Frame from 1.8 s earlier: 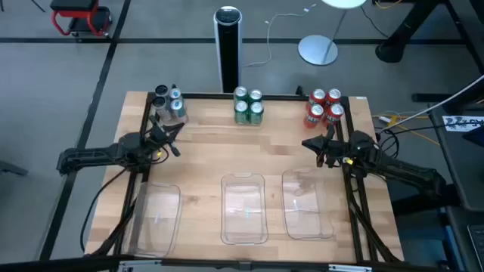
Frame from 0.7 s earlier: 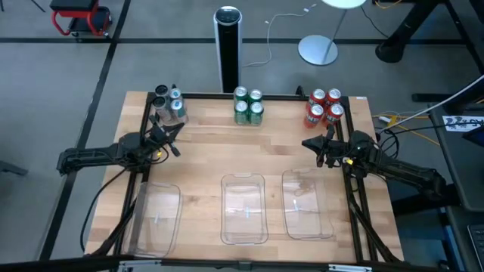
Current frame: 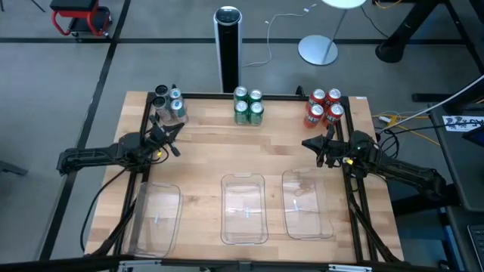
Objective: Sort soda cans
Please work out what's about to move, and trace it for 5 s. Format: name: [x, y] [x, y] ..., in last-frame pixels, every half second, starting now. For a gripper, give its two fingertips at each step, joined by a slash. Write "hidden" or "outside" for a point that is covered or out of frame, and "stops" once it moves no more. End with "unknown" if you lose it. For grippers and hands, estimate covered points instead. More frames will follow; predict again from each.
robot's right gripper: [302, 143]/[302, 141] [303, 138]/[303, 137] [301, 128]/[302, 126] [284, 103]/[284, 102] [262, 95]/[262, 92] [257, 101]/[250, 87] [263, 111]/[252, 98] [262, 115]/[251, 103] [262, 117]/[250, 106] [266, 120]/[254, 109] [269, 124]/[257, 114]

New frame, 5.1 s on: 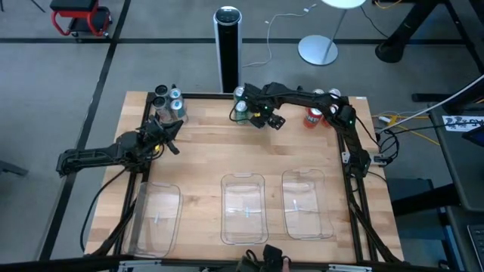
green soda can: [257, 116] [257, 116] [260, 116] [272, 130] hidden hidden hidden hidden hidden hidden [309, 184]
robot's right gripper: [269, 124]/[257, 115] [268, 122]/[257, 114] [268, 121]/[257, 113] [279, 136]/[267, 125] [297, 174]/[285, 161] [313, 194]/[302, 181] [314, 195]/[304, 182] [314, 195]/[305, 182] [314, 194]/[302, 178] [318, 191]/[305, 174] [287, 165]/[275, 148]

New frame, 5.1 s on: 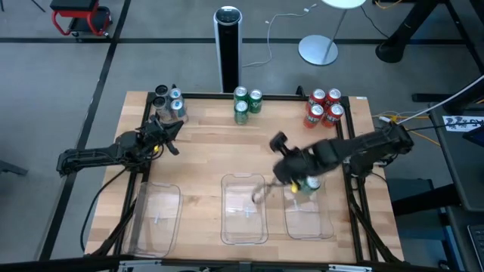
green soda can: [241, 113] [241, 113] [241, 113] [241, 113] [241, 113] [241, 113] [242, 114] [243, 117] [242, 119] [242, 119] [247, 121]
robot's right gripper: [280, 157]/[268, 142] [254, 127]/[242, 113] [246, 108]/[236, 93] [248, 106]/[236, 91] [247, 105]/[237, 90] [248, 111]/[236, 97] [247, 115]/[236, 102] [249, 124]/[237, 112] [248, 127]/[237, 116] [247, 125]/[237, 116] [254, 127]/[243, 117]

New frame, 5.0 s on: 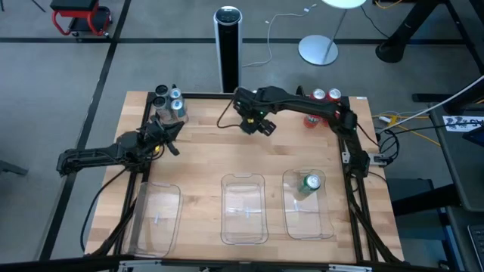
green soda can: [247, 121] [263, 138] hidden hidden hidden hidden hidden hidden hidden [293, 181] [293, 181]
robot's right gripper: [254, 127]/[243, 117] [271, 142]/[259, 131] [285, 163]/[274, 149] [297, 183]/[287, 170] [299, 190]/[289, 176] [296, 190]/[286, 177] [296, 190]/[285, 175] [296, 191]/[284, 176] [285, 174]/[272, 159] [264, 166]/[255, 150] [258, 141]/[251, 125]

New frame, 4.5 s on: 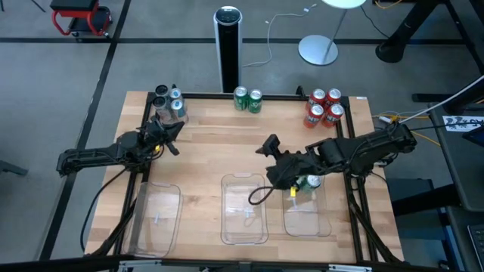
robot's right gripper: [264, 166]/[255, 150] [258, 141]/[251, 125] [259, 105]/[254, 87] [255, 94]/[253, 76] [252, 97]/[251, 79] [252, 102]/[252, 85] [254, 105]/[253, 89] [254, 105]/[253, 92] [253, 108]/[251, 95] stops

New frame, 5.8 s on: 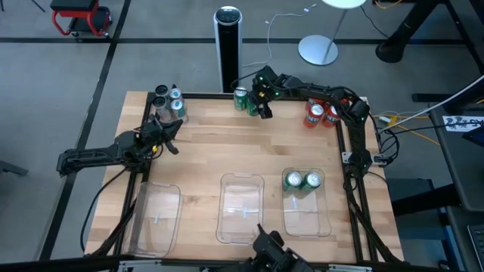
green soda can: [253, 104] [259, 109] [264, 113] [280, 134] [293, 168] [306, 191] [313, 202] [313, 203] [312, 202] [311, 200] [308, 199]
robot's right gripper: [253, 109]/[250, 95] [254, 109]/[250, 96] [263, 118]/[257, 103] [281, 143]/[274, 127] [293, 176]/[284, 160] [306, 203]/[298, 185] [315, 212]/[309, 195] [313, 211]/[308, 195] [311, 209]/[306, 193] [316, 208]/[310, 192] [316, 205]/[310, 186]

